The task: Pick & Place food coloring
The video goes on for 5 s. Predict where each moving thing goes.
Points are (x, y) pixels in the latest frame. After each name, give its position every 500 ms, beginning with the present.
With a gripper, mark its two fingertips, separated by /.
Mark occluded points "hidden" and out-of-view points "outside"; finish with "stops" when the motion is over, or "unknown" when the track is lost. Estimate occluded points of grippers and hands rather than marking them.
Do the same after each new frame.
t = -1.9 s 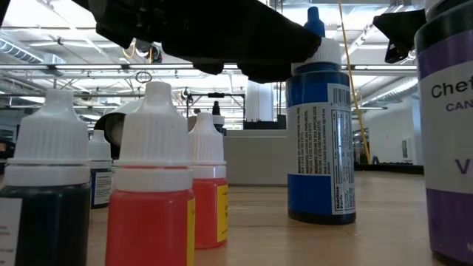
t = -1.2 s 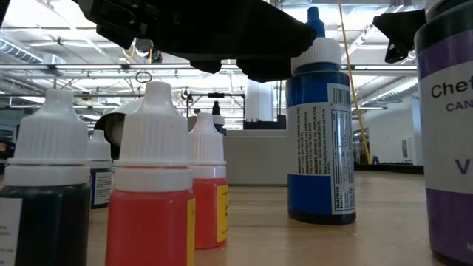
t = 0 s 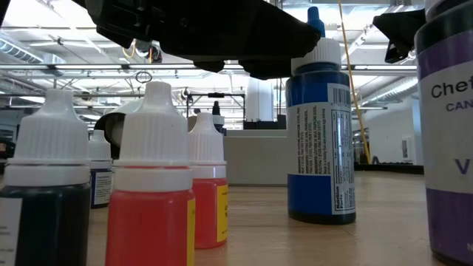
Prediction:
blue food coloring bottle: (321, 129) (321, 129) (321, 129) (326, 129) (312, 104) (280, 46) (252, 29) (230, 65) (220, 98) (221, 115) (219, 124)
robot's left gripper: (343, 61)/(323, 43) (344, 50)/(330, 33) (357, 63)/(340, 44) (355, 69)/(345, 56) (345, 46)/(342, 35) (297, 18)/(294, 12) (259, 22)/(258, 18) (233, 55)/(235, 49) (227, 80)/(231, 75) (232, 94)/(236, 91) (223, 106)/(227, 105)

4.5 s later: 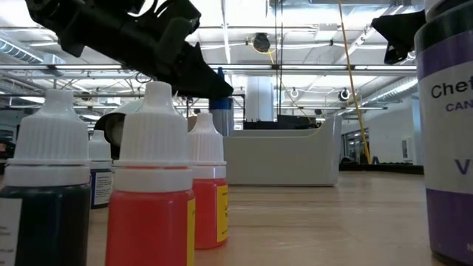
blue food coloring bottle: (221, 115) (219, 124) (216, 133) (215, 137) (214, 137) (217, 139) stops
robot's left gripper: (232, 94)/(236, 91) (223, 106)/(227, 105) (220, 118)/(226, 118) (218, 121)/(224, 121) (217, 125)/(222, 125) (218, 120)/(226, 121) (214, 102)/(222, 100) (177, 108)/(184, 110) (174, 124)/(177, 125) (176, 131)/(176, 131) (182, 143)/(182, 143)
robot's right gripper: (374, 48)/(374, 48) (374, 48)/(374, 48) (374, 48)/(374, 48) (374, 48)/(374, 48) (374, 48)/(374, 48) (374, 48)/(374, 48) (374, 48)/(374, 48) (374, 68)/(374, 68) (376, 121)/(376, 121) (370, 143)/(370, 143) (363, 149)/(363, 149)

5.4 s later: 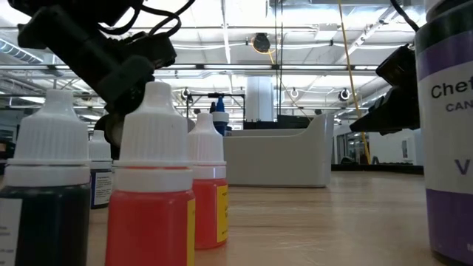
robot's left gripper: (184, 142)/(184, 142) (181, 143)/(181, 143) (163, 145)/(163, 145) (162, 145)/(162, 146) (169, 141)/(170, 142) (176, 152)/(176, 152) (185, 152)/(186, 152) stops
robot's right gripper: (359, 151)/(359, 151) (356, 146)/(356, 146) (314, 84)/(314, 84) (250, 73)/(251, 79) (234, 106)/(237, 112) (227, 118)/(235, 122) (227, 116)/(234, 121) (219, 121)/(227, 124) (217, 128)/(225, 131) (213, 126)/(221, 128) (216, 134)/(223, 136)

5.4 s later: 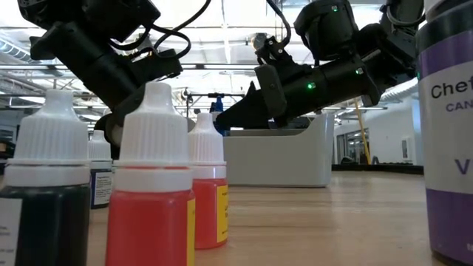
blue food coloring bottle: (218, 139) (214, 129) (209, 131) (202, 138) (202, 137) (207, 138) stops
robot's left gripper: (187, 151)/(188, 151) (187, 151)/(188, 151) (192, 147)/(192, 148) (191, 148)/(192, 148) (191, 148)/(192, 148) (190, 149)/(191, 149) (189, 151)/(189, 151) (165, 165)/(165, 166) stops
robot's right gripper: (217, 134)/(220, 135) (213, 122)/(217, 124) (208, 126)/(212, 127) (202, 136)/(207, 137) (200, 136)/(209, 137) (202, 132)/(211, 133) (209, 85)/(216, 89) (292, 14)/(286, 21) (345, 64)/(344, 64) (345, 89)/(345, 89) (358, 58)/(358, 58)

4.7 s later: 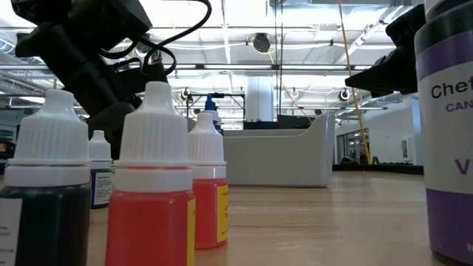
green food coloring bottle: hidden hidden hidden hidden hidden hidden (430, 120) (397, 36) (314, 5) (281, 32) (264, 68)
robot's right gripper: (345, 89)/(345, 89) (377, 49)/(377, 49) (432, 13)/(408, 23) outside/(411, 18) outside/(396, 89) outside/(410, 105) (460, 90)/(416, 99) outside/(383, 1) outside (252, 34)/(251, 41) (235, 78)/(236, 82)

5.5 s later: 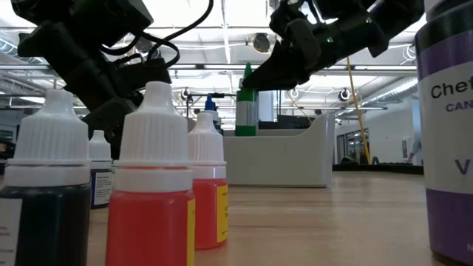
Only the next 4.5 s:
green food coloring bottle: (247, 105) (240, 131) (235, 143) stops
robot's left gripper: (169, 164)/(168, 165) (169, 164)/(169, 165) (169, 164)/(169, 165) (169, 164)/(169, 165) (169, 164)/(169, 165) (174, 160)/(174, 161) (174, 160)/(174, 161) (174, 160)/(174, 161) (174, 160)/(174, 161) (161, 172)/(160, 172)
robot's right gripper: (242, 95)/(243, 98) (233, 122)/(235, 123) (230, 138)/(233, 139) (227, 132)/(231, 133) (244, 57)/(246, 64) (314, 5)/(309, 14) (352, 20)/(351, 21) (369, 42)/(369, 42) (384, 43)/(384, 43) (392, 51)/(392, 51)

